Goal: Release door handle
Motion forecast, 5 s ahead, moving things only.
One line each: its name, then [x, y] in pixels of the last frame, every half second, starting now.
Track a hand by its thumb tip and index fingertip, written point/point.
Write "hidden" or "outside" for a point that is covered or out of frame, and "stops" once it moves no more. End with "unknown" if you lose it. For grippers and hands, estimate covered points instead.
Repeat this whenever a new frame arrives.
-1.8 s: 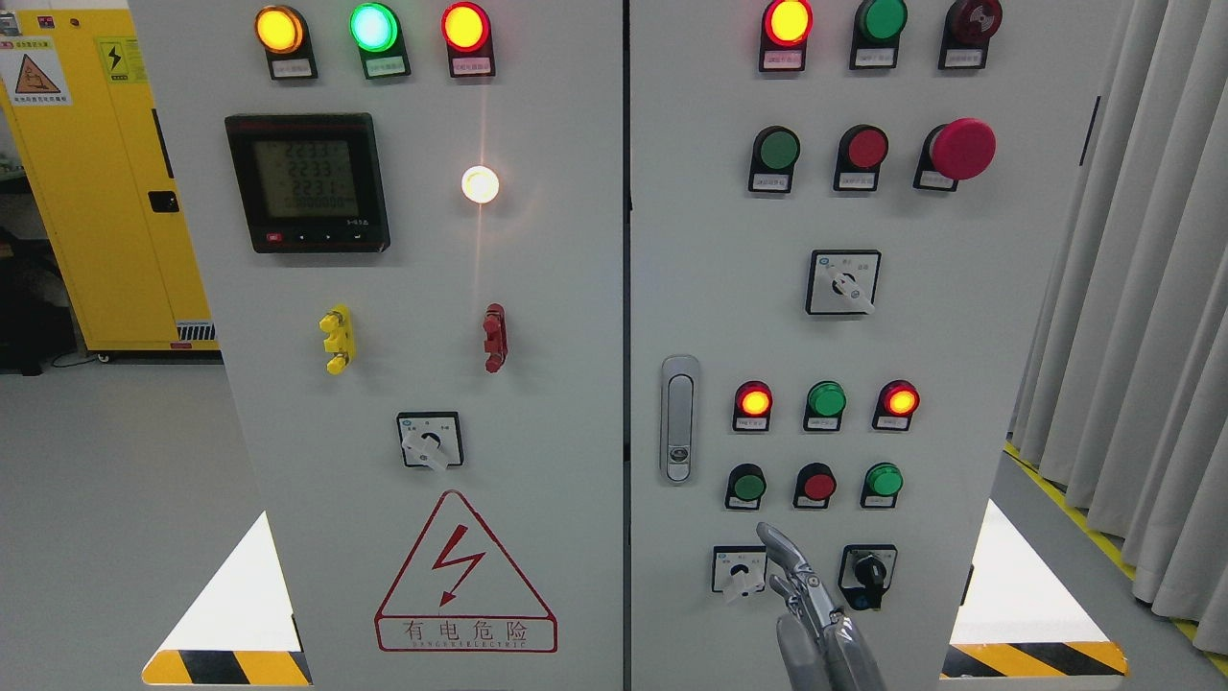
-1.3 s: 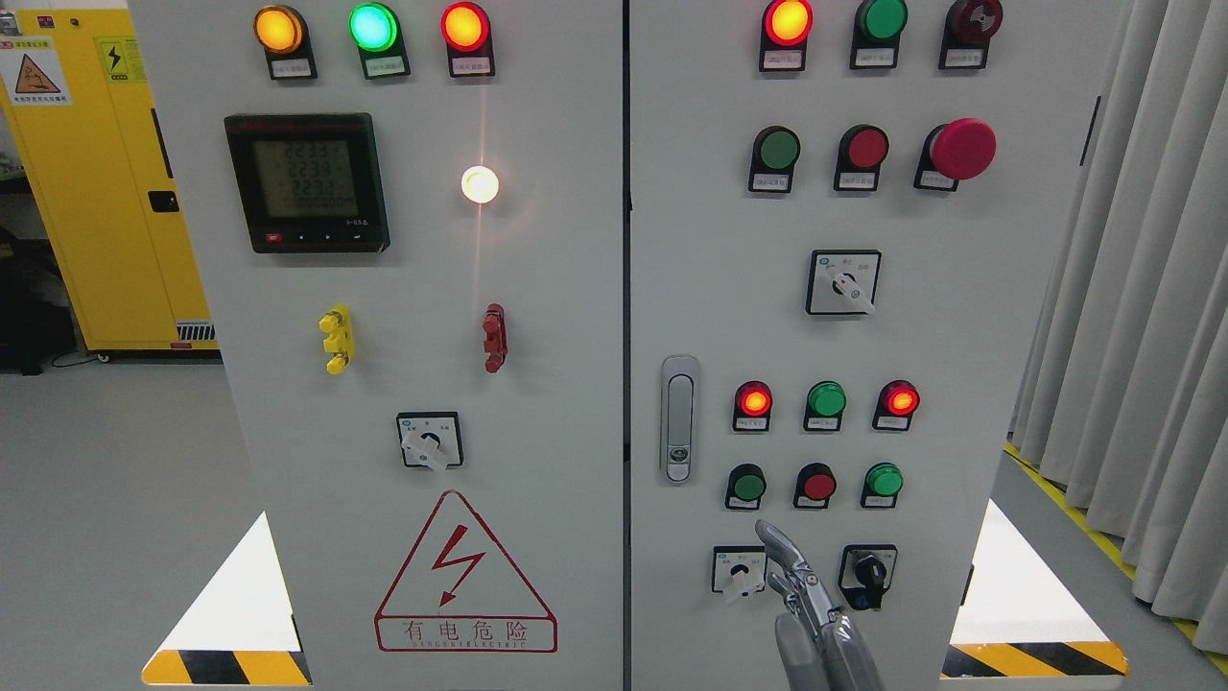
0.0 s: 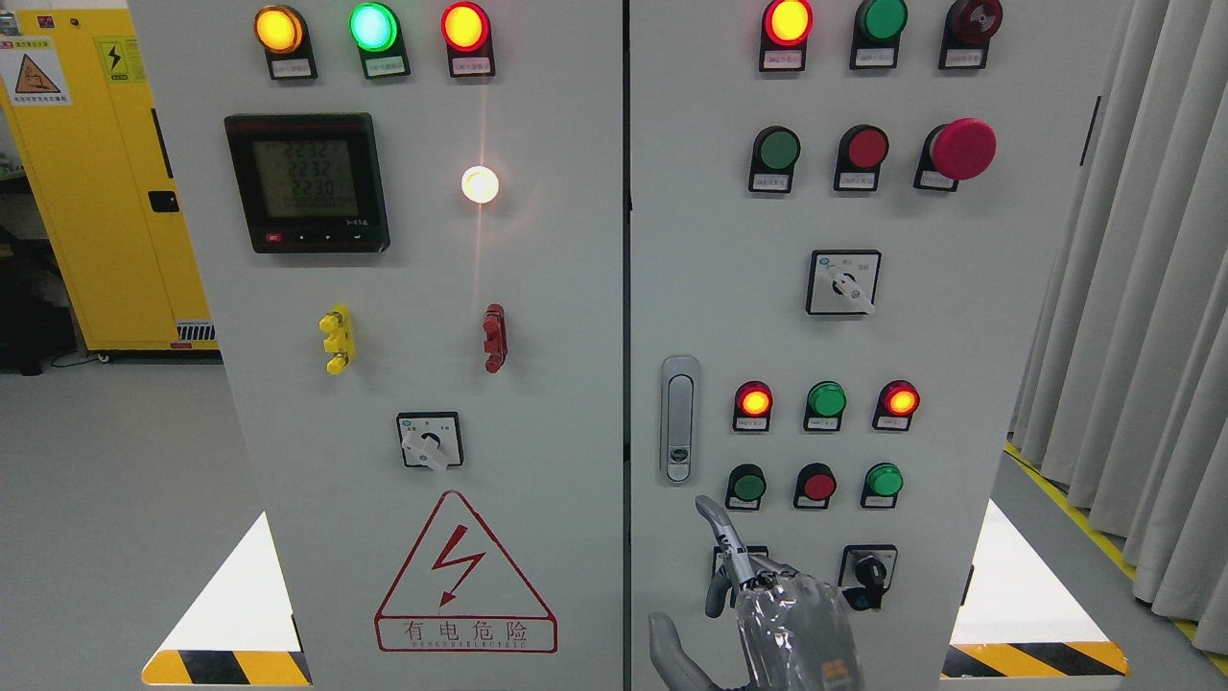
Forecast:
grey robot hand: [658, 616]/[700, 499] [650, 583]/[685, 470] [650, 560]/[673, 453] [649, 558]/[673, 453] [648, 556]/[673, 453] [647, 555]/[673, 452] [647, 553]/[673, 451] [644, 557]/[675, 452] [642, 563]/[675, 453] stops

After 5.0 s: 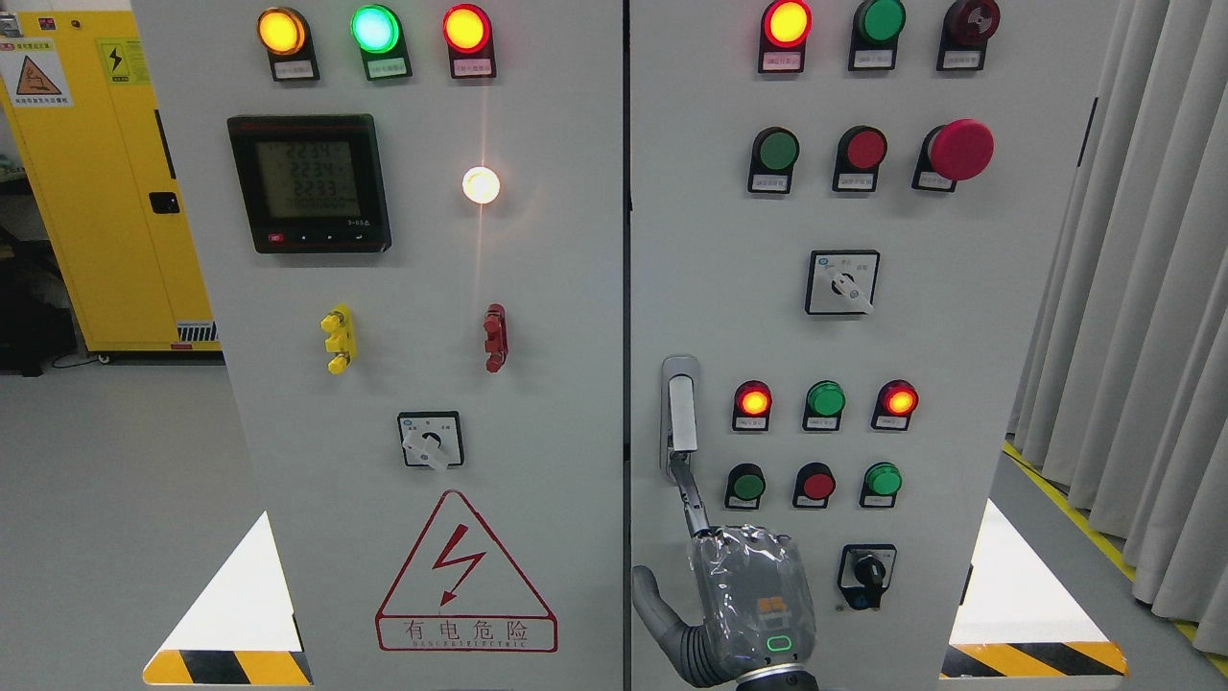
grey robot hand: [641, 570]/[675, 459] [642, 573]/[677, 462] [645, 573]/[679, 464] [648, 568]/[681, 462] [662, 563]/[689, 491] [675, 560]/[704, 534] [664, 543]/[719, 555] [663, 499]/[726, 524] [665, 463]/[730, 499] [667, 453]/[729, 492] [664, 453]/[724, 489]

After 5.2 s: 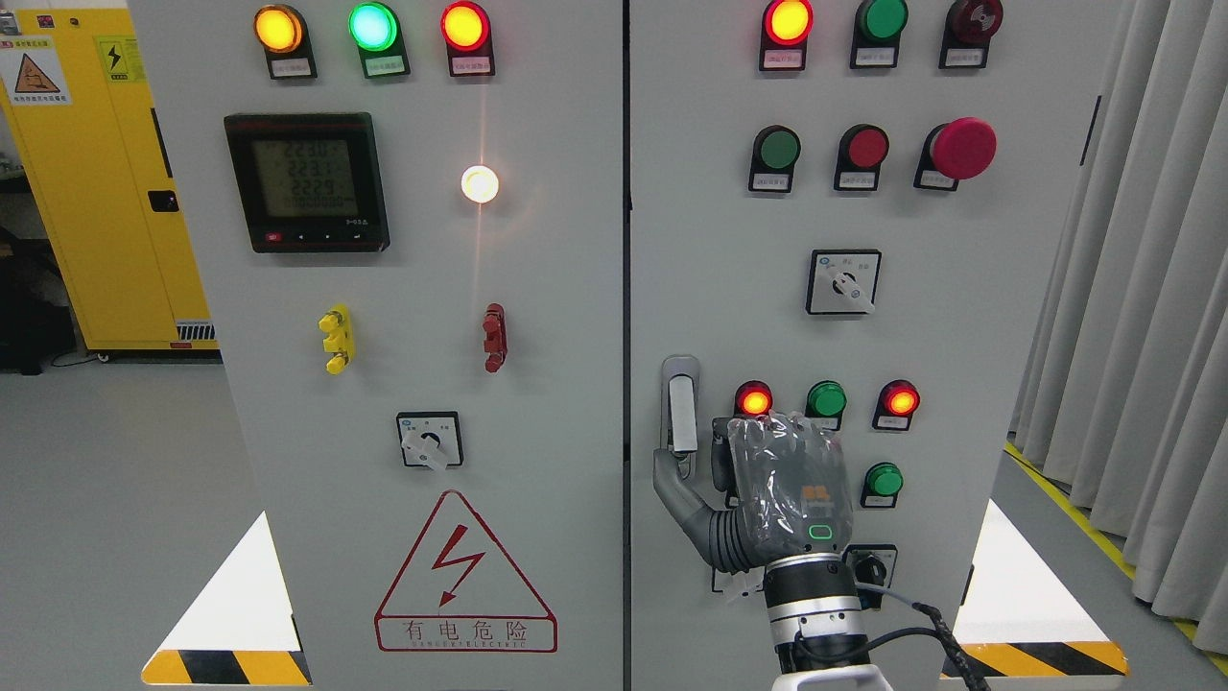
grey robot hand: [662, 453]/[721, 488] [658, 447]/[716, 484] [660, 441]/[712, 480] [670, 436]/[714, 480] [673, 436]/[718, 481] [676, 436]/[722, 481] [680, 435]/[726, 482] [684, 434]/[730, 483] [689, 434]/[735, 482] stops

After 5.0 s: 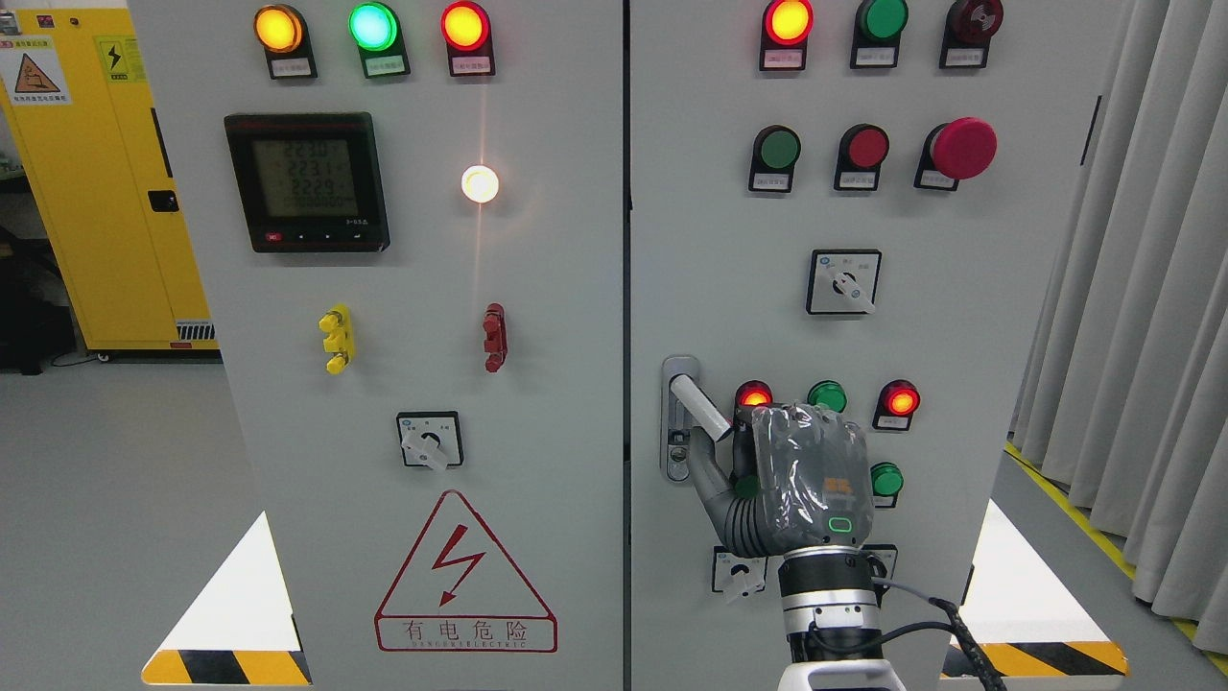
grey robot hand: [697, 432]/[743, 478] [700, 430]/[746, 474] [706, 429]/[752, 471] [714, 428]/[760, 466] [721, 424]/[766, 463] [723, 420]/[767, 455] [723, 419]/[767, 452] [724, 416]/[769, 449] [725, 415]/[769, 449] [725, 417]/[771, 457] [729, 430]/[771, 476]

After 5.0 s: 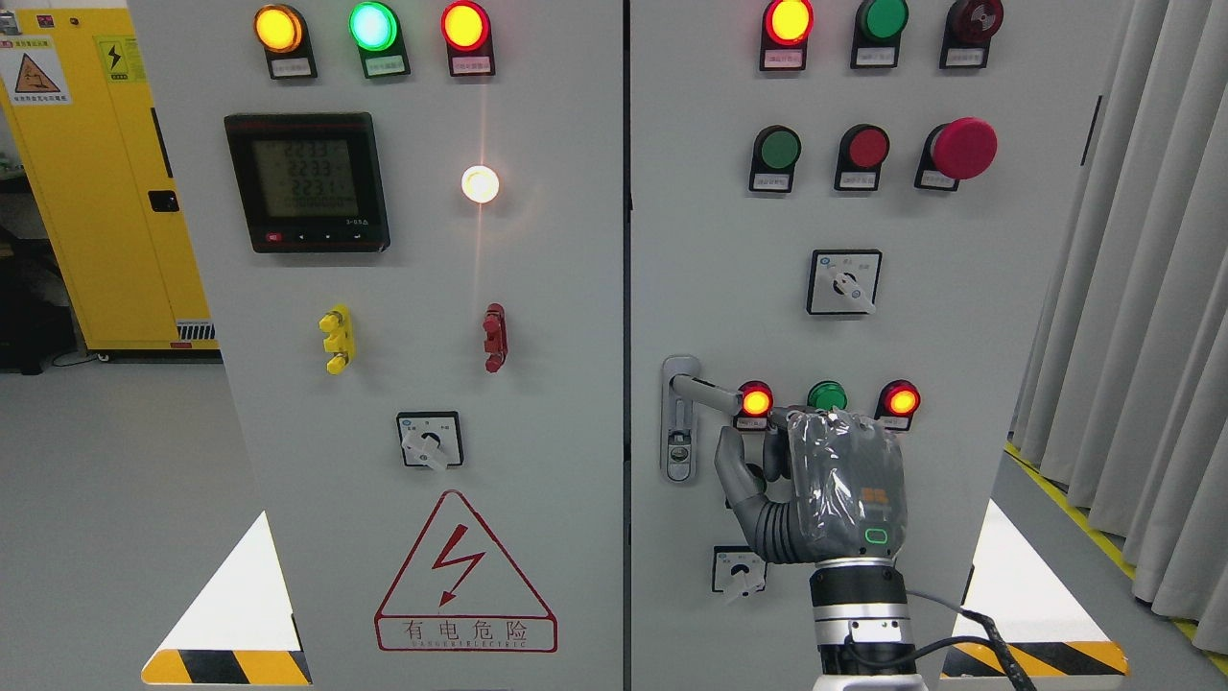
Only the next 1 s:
grey robot hand: [729, 430]/[771, 476] [748, 465]/[770, 465] [791, 488]/[808, 421]

